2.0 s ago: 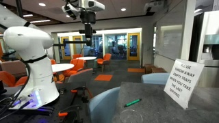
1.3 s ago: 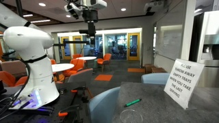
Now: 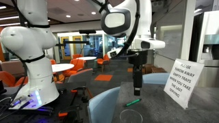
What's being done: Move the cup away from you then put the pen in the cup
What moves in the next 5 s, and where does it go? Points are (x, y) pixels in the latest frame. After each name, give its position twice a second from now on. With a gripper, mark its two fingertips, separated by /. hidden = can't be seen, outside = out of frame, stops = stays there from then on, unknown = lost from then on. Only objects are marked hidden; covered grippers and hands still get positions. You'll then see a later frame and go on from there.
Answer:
clear plastic cup: (131, 122) (131, 122) (131, 122) (137, 121) (143, 118) (159, 104) (168, 100) (174, 107) (174, 110) stops
gripper: (138, 95)/(136, 84) (132, 113)/(134, 99) (132, 119)/(133, 107) (136, 117)/(136, 113) (142, 112)/(142, 111) (156, 93)/(155, 92) (164, 92)/(163, 91) (169, 98)/(169, 98) (168, 103)/(167, 102) (168, 104)/(166, 102) (169, 100)/(158, 93)

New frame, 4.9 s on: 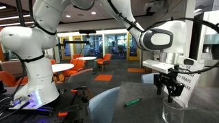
gripper: (170, 102)/(160, 95) (146, 89)/(133, 82) (130, 95)/(120, 88) (132, 100)/(121, 93) (132, 104)/(124, 98) (131, 105)/(125, 100) (129, 104)/(127, 103) (129, 104)/(126, 102) (132, 106)/(126, 100) (136, 106)/(126, 98) (134, 105)/(128, 101)

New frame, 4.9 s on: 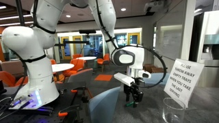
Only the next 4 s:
green pen: (132, 102) (135, 104) (137, 103) (148, 95) (160, 89) (171, 96) (179, 101) (174, 107) (171, 110)
gripper: (135, 106)/(128, 101) (132, 103)/(130, 102) (138, 106)/(136, 105) (148, 93)/(146, 93) (163, 89)/(159, 90) (182, 99)/(178, 100) (181, 100)/(178, 101) (182, 98)/(169, 100) (183, 88)/(161, 89)

